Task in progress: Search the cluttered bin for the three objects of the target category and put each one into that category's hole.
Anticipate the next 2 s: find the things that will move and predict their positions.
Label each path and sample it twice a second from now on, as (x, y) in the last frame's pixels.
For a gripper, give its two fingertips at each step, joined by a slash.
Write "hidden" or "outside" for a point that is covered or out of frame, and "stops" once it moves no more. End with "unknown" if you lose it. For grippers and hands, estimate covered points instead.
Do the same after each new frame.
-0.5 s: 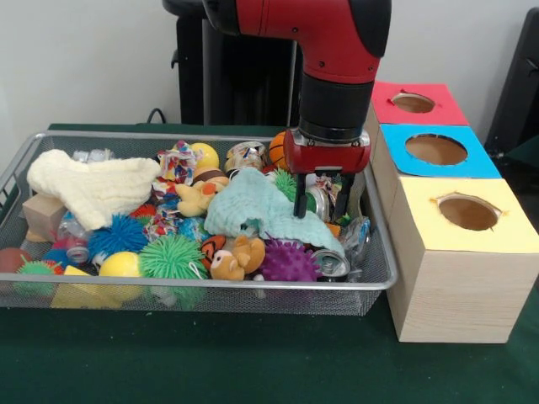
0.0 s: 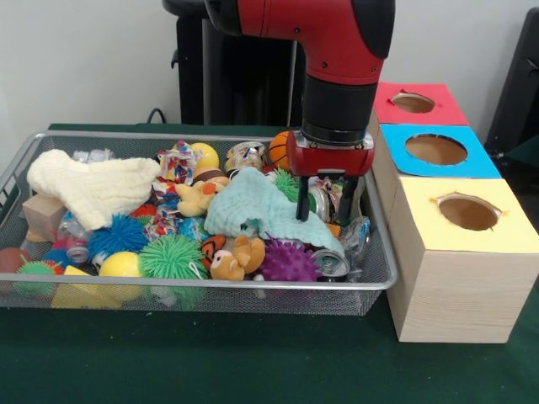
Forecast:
gripper: (334, 219)/(305, 220) (347, 221)/(318, 222) (358, 221)/(329, 222) (361, 225)/(331, 226) (362, 226)/(332, 227)

